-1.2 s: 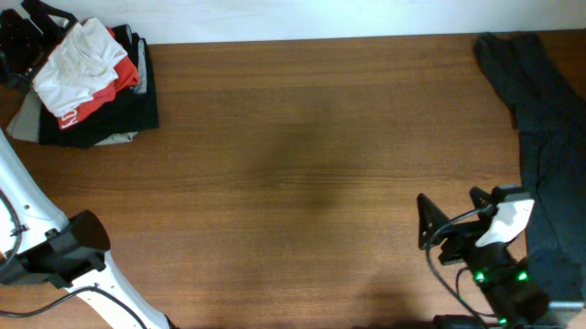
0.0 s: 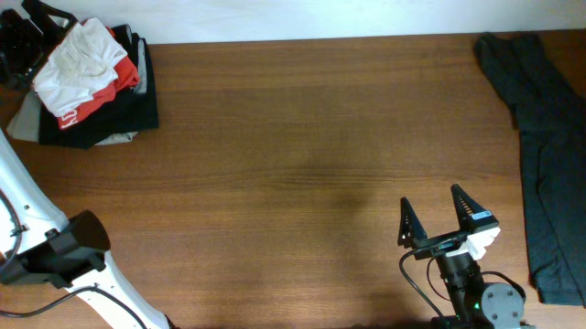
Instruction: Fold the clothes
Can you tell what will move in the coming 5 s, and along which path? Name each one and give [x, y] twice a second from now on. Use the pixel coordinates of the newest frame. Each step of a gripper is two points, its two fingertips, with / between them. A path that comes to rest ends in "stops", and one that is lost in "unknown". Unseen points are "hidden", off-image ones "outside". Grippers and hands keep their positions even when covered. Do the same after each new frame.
robot's left gripper: [48, 56]/[75, 20] [48, 56]/[75, 20] [48, 56]/[75, 20] [48, 56]/[75, 20] [48, 56]/[75, 20] [113, 54]/[146, 24] [192, 158]/[237, 148] [166, 180]/[211, 180] [153, 203]/[197, 200] [147, 210]/[195, 208] [146, 210]/[194, 208]
robot's right gripper: [405, 198]/[452, 185] [402, 197]/[449, 186] [396, 204]/[439, 196] stops

